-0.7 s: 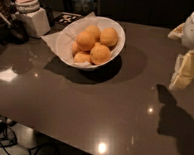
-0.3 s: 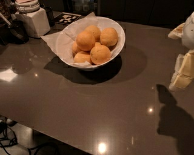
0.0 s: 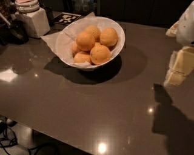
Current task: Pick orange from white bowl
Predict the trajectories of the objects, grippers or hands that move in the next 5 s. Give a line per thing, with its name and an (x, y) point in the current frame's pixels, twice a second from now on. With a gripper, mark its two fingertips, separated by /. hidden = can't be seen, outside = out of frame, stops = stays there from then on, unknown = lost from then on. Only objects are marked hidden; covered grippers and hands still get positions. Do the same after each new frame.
white gripper with cream fingers: (168, 86)/(167, 34) (148, 78)/(153, 31) (132, 70)/(139, 26) (119, 63)/(127, 22) (110, 58)/(117, 18) (103, 55)/(110, 18) (93, 50)/(99, 20) (90, 49)/(96, 21) (88, 48)/(93, 22) (85, 48)/(90, 23) (84, 50)/(89, 26)

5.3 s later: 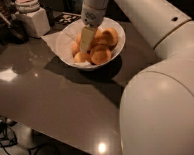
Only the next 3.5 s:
orange: (86, 41) (86, 41) (86, 38) (86, 35) (89, 32) (92, 33) (95, 32) (97, 31)
white gripper with cream fingers: (84, 52)/(88, 28) (84, 52)/(88, 32) (85, 50)/(89, 31) (85, 47)/(89, 28) (88, 45)/(92, 25) (91, 46)/(96, 25) (94, 47)/(99, 24) (96, 48)/(101, 23)

